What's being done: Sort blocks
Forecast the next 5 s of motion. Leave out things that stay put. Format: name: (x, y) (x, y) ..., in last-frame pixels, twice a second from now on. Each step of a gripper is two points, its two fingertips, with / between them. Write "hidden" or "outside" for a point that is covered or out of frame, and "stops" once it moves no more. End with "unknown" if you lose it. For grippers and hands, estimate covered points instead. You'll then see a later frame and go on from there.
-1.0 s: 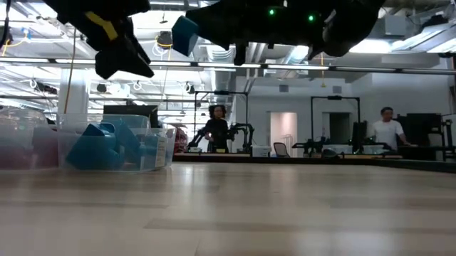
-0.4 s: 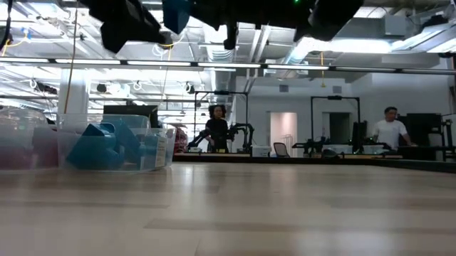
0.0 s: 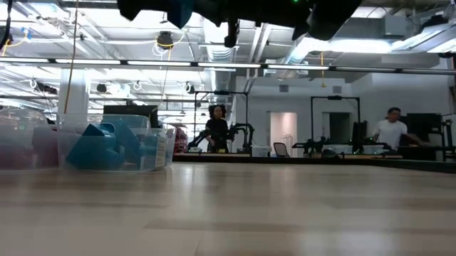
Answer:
blue block: (180, 9) (185, 2) (183, 4) (172, 16) (161, 29) (123, 70) (130, 117) (137, 145) (141, 151) stops
robot's left gripper: outside/(175, 11) outside outside outside outside (124, 60)/(124, 60) (132, 98)/(132, 98) (137, 95)/(130, 101) (143, 35)/(141, 31) (133, 32)/(132, 24) (117, 36)/(115, 27)
robot's right gripper: outside outside outside outside/(190, 2) outside/(191, 16) (191, 16)/(192, 39) (188, 12)/(189, 36) (191, 15)/(192, 38) outside/(259, 4) outside/(311, 16) outside/(344, 15)

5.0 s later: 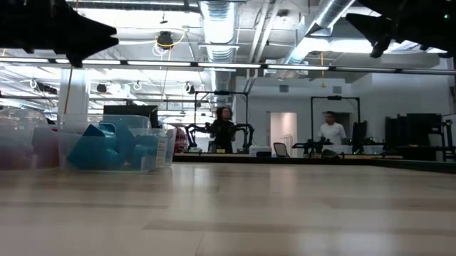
robot's left gripper: (117, 36)/(115, 27) (117, 45)/(111, 36) (111, 50)/(100, 42) (106, 61)/(92, 53) stops
robot's right gripper: outside/(344, 15) (370, 6)/(359, 22) (381, 22)/(364, 36) (382, 47)/(367, 58) (387, 72)/(371, 81) stops

